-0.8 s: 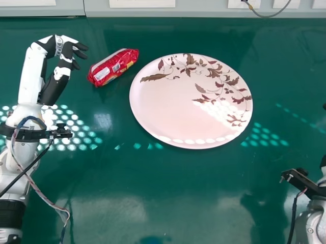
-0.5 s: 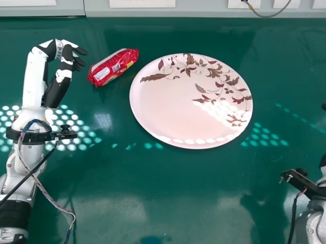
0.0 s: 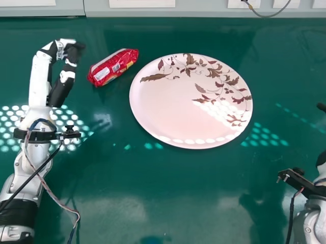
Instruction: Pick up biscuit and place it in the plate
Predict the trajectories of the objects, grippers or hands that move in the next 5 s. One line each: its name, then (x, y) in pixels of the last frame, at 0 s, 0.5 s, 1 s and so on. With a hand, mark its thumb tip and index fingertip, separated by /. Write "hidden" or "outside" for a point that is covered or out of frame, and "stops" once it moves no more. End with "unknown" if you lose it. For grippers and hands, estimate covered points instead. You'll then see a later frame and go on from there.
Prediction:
red biscuit packet: (113, 67) (113, 67) (113, 67) (113, 67) (113, 66) (113, 66) (112, 65) (112, 63) (116, 59) (121, 46) (122, 11)
left robot hand: (74, 47)/(84, 47) (102, 62)/(87, 28) (117, 63)/(102, 35) (132, 64)/(117, 42) (128, 72)/(114, 48) (124, 80)/(111, 54) (120, 81)/(108, 57) (117, 74)/(105, 56) (122, 69)/(110, 52) (127, 58)/(114, 39) (129, 23)/(108, 3)

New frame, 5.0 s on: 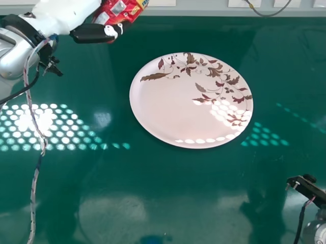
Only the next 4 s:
red biscuit packet: (122, 11) (161, 25) (197, 50) (195, 61) (193, 72) (194, 89) (195, 98) stops
left robot hand: (129, 23)/(108, 3) (165, 44)/(151, 17) (195, 69)/(187, 40) (193, 78)/(185, 52) (192, 86)/(183, 63) (192, 91)/(189, 60) (191, 95)/(196, 56) (191, 74)/(195, 37) (155, 34)/(159, 12)

